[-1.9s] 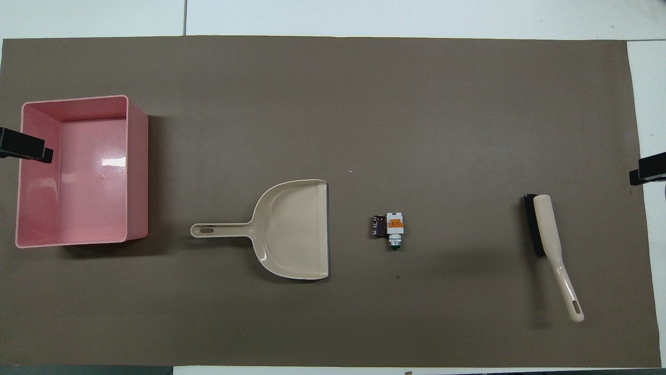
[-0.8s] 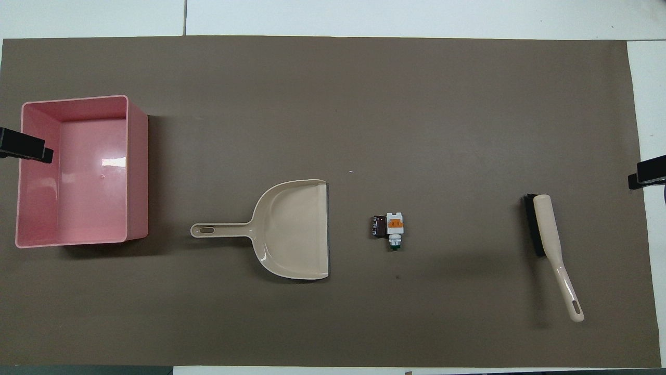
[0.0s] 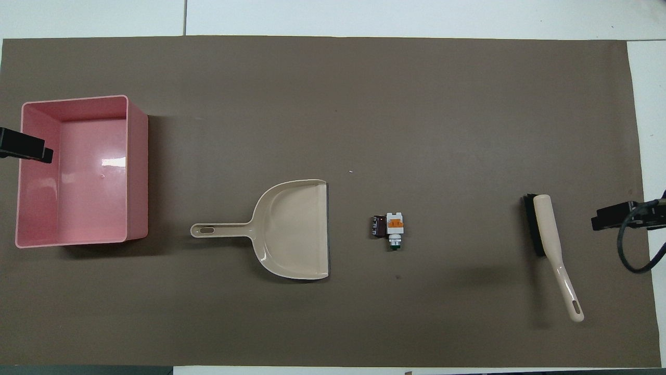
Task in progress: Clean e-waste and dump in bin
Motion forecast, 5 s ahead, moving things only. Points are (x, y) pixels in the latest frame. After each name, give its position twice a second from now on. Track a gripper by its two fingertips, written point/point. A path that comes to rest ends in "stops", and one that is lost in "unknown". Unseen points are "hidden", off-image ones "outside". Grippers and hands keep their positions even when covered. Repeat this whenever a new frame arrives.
beige hand brush: (551, 248) (551, 248) (551, 248) (551, 248) (551, 248) (551, 248) (551, 248) (548, 249) (550, 245) (537, 228) (490, 228)
robot's left gripper: (44, 155)/outside (46, 155)/outside (56, 164)/(2, 154) (111, 210)/(87, 168) (168, 231)/(161, 185) (212, 237)/(209, 195) (232, 240)/(229, 201) (236, 246)/(234, 208) (242, 243)/(239, 216) (245, 238)/(243, 224) (241, 235)/(240, 222)
robot's right gripper: (653, 220)/(601, 220) (605, 251)/(561, 253) (580, 267)/(543, 269) (576, 270)/(542, 273) (574, 275)/(544, 279) (569, 276)/(546, 280) (565, 277)/(548, 280) (561, 278)/(551, 279) (562, 276)/(552, 278) (565, 255)/(554, 258) (498, 252)/(487, 254)

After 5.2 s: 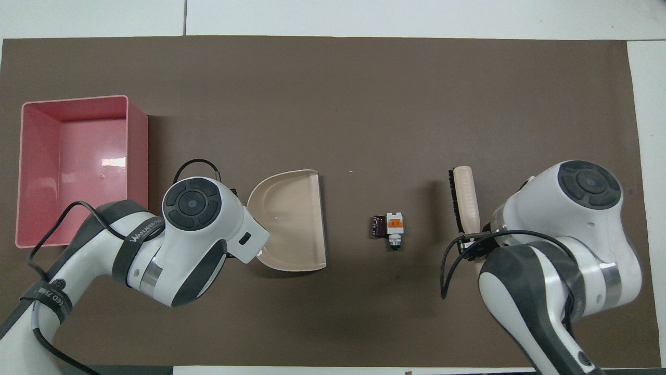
beige dustpan: (278, 222) (277, 222) (290, 222) (300, 227) (304, 231) stops
beige hand brush: (470, 229) (448, 241) (430, 248) (425, 250) (422, 251) (416, 250) (412, 249) (403, 250) (380, 251) (358, 252) (351, 253)
white push-button switch: (395, 229) (395, 229) (395, 229) (395, 229) (395, 229) (395, 229) (395, 229) (386, 229) (363, 229) (339, 229) (331, 228)
small black electronic component: (379, 226) (379, 226) (379, 226) (379, 226) (379, 226) (379, 226) (379, 226) (371, 226) (348, 224) (325, 223) (316, 223)
robot's left gripper: (237, 232)/(236, 219) (234, 229)/(233, 215) (254, 227)/(253, 213) (264, 235)/(265, 221) (267, 237)/(267, 224) stops
robot's right gripper: (481, 255)/(469, 256) (453, 270)/(442, 270) (439, 281)/(428, 281) (433, 281)/(422, 282) (434, 284)/(423, 284) (423, 281)/(412, 281) (422, 281)/(411, 281) (411, 282)/(400, 282) (385, 282)/(375, 282) (359, 284)/(349, 283) (353, 285)/(343, 285)

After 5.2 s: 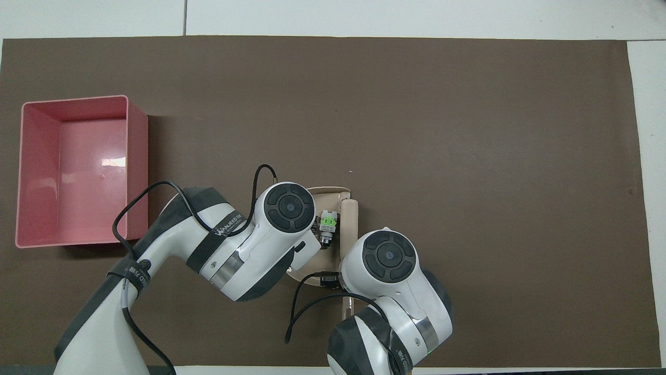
beige dustpan: (305, 235) (300, 229) (295, 223) (284, 215) (222, 193) (144, 171) (63, 163) (41, 170) (32, 173) (18, 171) (52, 172)
beige hand brush: (349, 253) (374, 252) (442, 229) (516, 221) (532, 224) (532, 227) (530, 228) (527, 231) stops
white push-button switch: (328, 227) (324, 222) (319, 215) (309, 207) (247, 185) (167, 162) (83, 155) (64, 164) (60, 166) hidden hidden
small black electronic component: (313, 223) (295, 216) (285, 210) (271, 202) (209, 181) (132, 160) (52, 156) (37, 163) (73, 171) (116, 182) hidden
robot's left gripper: (263, 238)/(264, 225) (259, 231)/(260, 218) (254, 226)/(255, 213) (245, 222)/(246, 208) (195, 201)/(197, 186) (90, 179)/(91, 163) (6, 179)/(5, 163) outside outside outside outside
robot's right gripper: (354, 285)/(343, 285) (378, 286)/(367, 286) (451, 262)/(439, 262) (539, 248)/(528, 249) (547, 254)/(536, 255) (545, 255)/(534, 255) (543, 257)/(532, 257) (552, 257)/(526, 258) (567, 248)/(526, 250) (610, 222)/(561, 223) (647, 199)/(592, 200)

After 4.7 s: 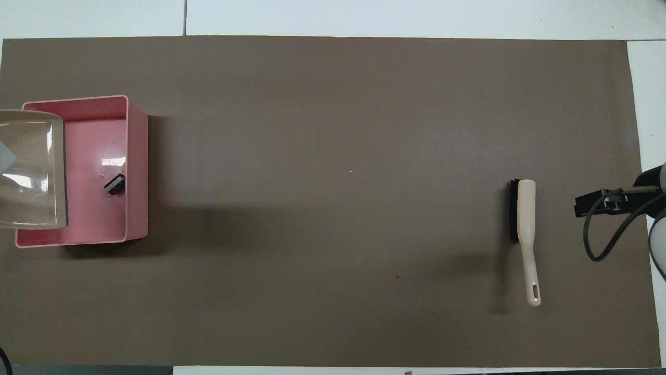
beige dustpan: (10, 169) (73, 174) (208, 194) (276, 207) (298, 208) (291, 206) stops
robot's left gripper: outside (3, 182)/(4, 165) (160, 197)/(161, 182) (243, 213)/(243, 200) (262, 216)/(262, 203) (253, 216)/(252, 203) (244, 218)/(243, 200) (218, 216)/(197, 180) (167, 190)/(125, 175) (75, 157)/(23, 153) (39, 173)/outside
robot's right gripper: (632, 209)/(579, 211) (638, 189)/(584, 191) (655, 175)/(599, 176) (663, 174)/(605, 175) outside/(614, 174) outside/(615, 181) stops

